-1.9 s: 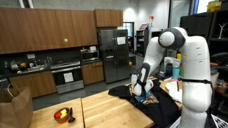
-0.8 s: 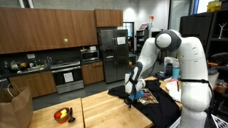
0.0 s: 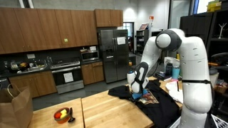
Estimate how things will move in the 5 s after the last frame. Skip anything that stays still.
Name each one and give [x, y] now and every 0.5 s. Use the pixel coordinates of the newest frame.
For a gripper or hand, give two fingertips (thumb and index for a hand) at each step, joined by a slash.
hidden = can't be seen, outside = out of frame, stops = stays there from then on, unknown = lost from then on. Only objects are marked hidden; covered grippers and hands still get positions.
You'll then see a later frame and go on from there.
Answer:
gripper: [137, 104]/[136, 104] [136, 105]/[136, 105] [138, 102]/[135, 104] [140, 100]/[136, 102] [143, 102]/[142, 102] [143, 105]/[143, 105] [142, 104]/[142, 104] [142, 105]/[142, 105] [142, 107]/[141, 107] [138, 107]/[137, 107] [136, 108]/[136, 108]

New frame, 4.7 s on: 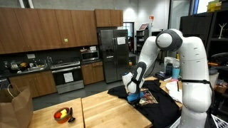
black graphic t-shirt: [151, 101] [150, 102] [149, 102] [146, 102] [144, 103] stops
gripper: [137, 107]/[136, 108] [136, 108]/[136, 108] [133, 108]/[133, 108] [128, 110]/[128, 110] [131, 104]/[127, 106] [136, 94]/[128, 96] [140, 89]/[132, 89] [143, 84]/[136, 82] [145, 83]/[139, 81] [144, 83]/[139, 81] [143, 85]/[138, 83]

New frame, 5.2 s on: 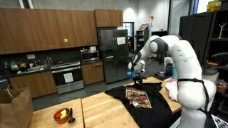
gripper: [140, 86]/[136, 84] [139, 86]/[135, 84] [137, 87]/[133, 84] [134, 86]/[131, 82] [134, 86]/[132, 82] [134, 84]/[133, 82] [134, 84]/[133, 83] [134, 85]/[132, 83] [134, 85]/[134, 84] [134, 84]/[134, 84] [135, 80]/[135, 80]

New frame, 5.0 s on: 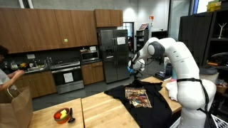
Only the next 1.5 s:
human hand on the left: [19, 70]/[22, 71] [46, 65]/[48, 66] [73, 61]/[75, 62] [94, 57]/[96, 58]
human hand on the right: [22, 70]/[24, 71] [49, 65]/[51, 66] [76, 60]/[77, 61] [97, 56]/[99, 57]
gripper: [135, 80]/[135, 80] [137, 79]/[137, 79] [140, 82]/[140, 81] [133, 85]/[132, 82]

